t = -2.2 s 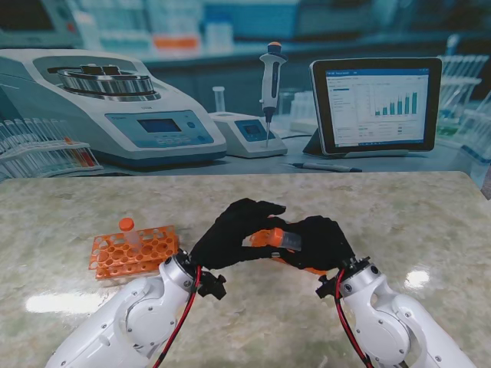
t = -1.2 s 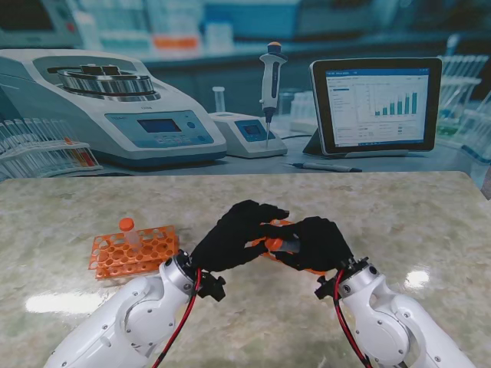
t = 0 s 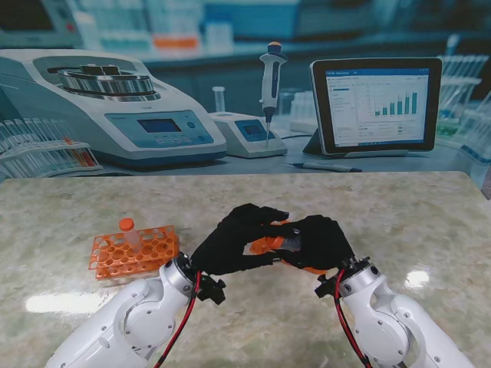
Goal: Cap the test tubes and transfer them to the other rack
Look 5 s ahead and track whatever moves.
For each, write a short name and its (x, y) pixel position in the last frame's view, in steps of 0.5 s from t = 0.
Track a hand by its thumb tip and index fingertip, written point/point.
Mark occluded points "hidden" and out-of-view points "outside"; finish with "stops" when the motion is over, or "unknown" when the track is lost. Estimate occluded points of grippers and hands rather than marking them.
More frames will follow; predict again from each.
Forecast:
clear test tube with orange cap: (292, 243) (293, 242) (295, 239) (296, 237) (297, 237) stops
left black-gloved robot hand: (279, 258)/(297, 231) (280, 253)/(298, 228) (281, 249)/(298, 223) (283, 246)/(297, 222) stops
right black-gloved robot hand: (277, 252)/(282, 227) (279, 251)/(284, 226) (281, 249)/(287, 225) (283, 247)/(289, 223) stops

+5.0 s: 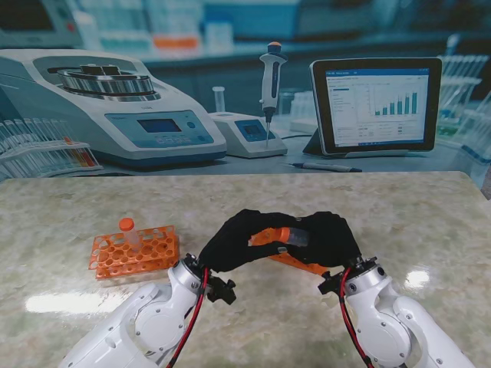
left black-gloved robot hand: (285, 248)/(300, 220) (285, 247)/(300, 219) (284, 246)/(300, 217) (283, 245)/(299, 215) (282, 242)/(297, 211) (278, 238)/(294, 205) (274, 240)/(283, 207) (275, 244)/(281, 209) (277, 244)/(281, 213) (280, 244)/(282, 216) (281, 244)/(283, 217)

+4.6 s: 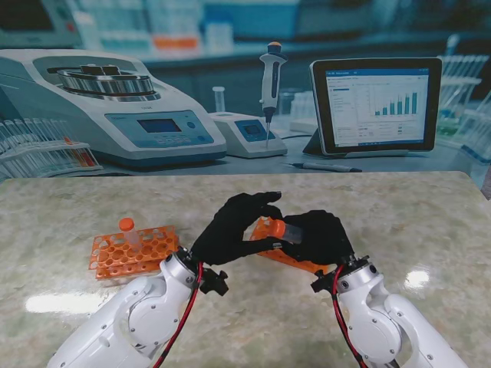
left black-gloved robot hand: (281, 244)/(282, 216) (281, 244)/(284, 217) (281, 244)/(286, 218) (282, 245)/(288, 219) (275, 242)/(293, 228) (269, 238)/(296, 235) (267, 232)/(294, 229) (268, 230)/(289, 215) (272, 234)/(286, 212) (276, 240)/(285, 212) (280, 245)/(285, 215)

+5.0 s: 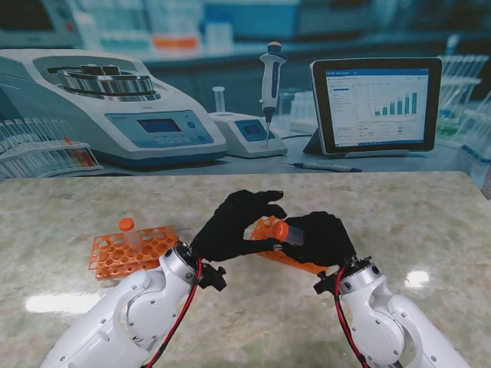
left black-gloved robot hand: (281, 245)/(285, 215) (282, 245)/(285, 217) (283, 246)/(286, 219) (283, 247)/(288, 220) (282, 248)/(291, 226) (280, 249)/(295, 235) (279, 251)/(298, 245) (280, 249)/(298, 236) (280, 248)/(298, 225) (280, 248)/(294, 222) (280, 248)/(289, 220)

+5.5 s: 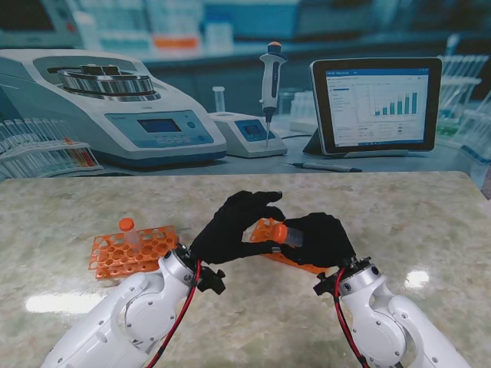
left black-gloved robot hand: (279, 248)/(284, 219) (282, 246)/(284, 219) (282, 246)/(284, 219) (282, 247)/(287, 220) (280, 249)/(290, 222) (279, 251)/(292, 224) (277, 253)/(295, 238) (275, 249)/(294, 234) (274, 247)/(286, 218) (276, 248)/(282, 216) (279, 249)/(281, 220)

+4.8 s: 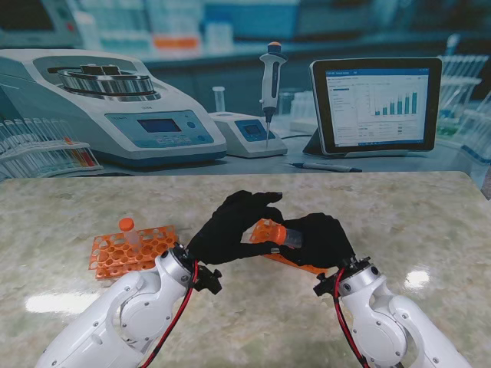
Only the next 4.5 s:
clear test tube with orange cap: (293, 238) (294, 238) (294, 238) (293, 240) (292, 240) (292, 239) (292, 241) (291, 244) (291, 247) (289, 249)
left black-gloved robot hand: (278, 249)/(282, 219) (280, 248)/(281, 220) (278, 248)/(283, 222) (277, 251)/(287, 225) (275, 252)/(292, 245) (277, 257)/(295, 254) (280, 255)/(296, 252) (282, 255)/(295, 249) (285, 258)/(294, 248) (284, 257)/(291, 245)
right black-gloved robot hand: (278, 248)/(282, 224) (279, 248)/(283, 223) (278, 248)/(284, 224) (277, 250)/(283, 225) (275, 250)/(281, 225) (276, 249)/(282, 225) (276, 253)/(281, 226) (276, 259)/(281, 229) (277, 261)/(283, 231) (272, 263)/(283, 233)

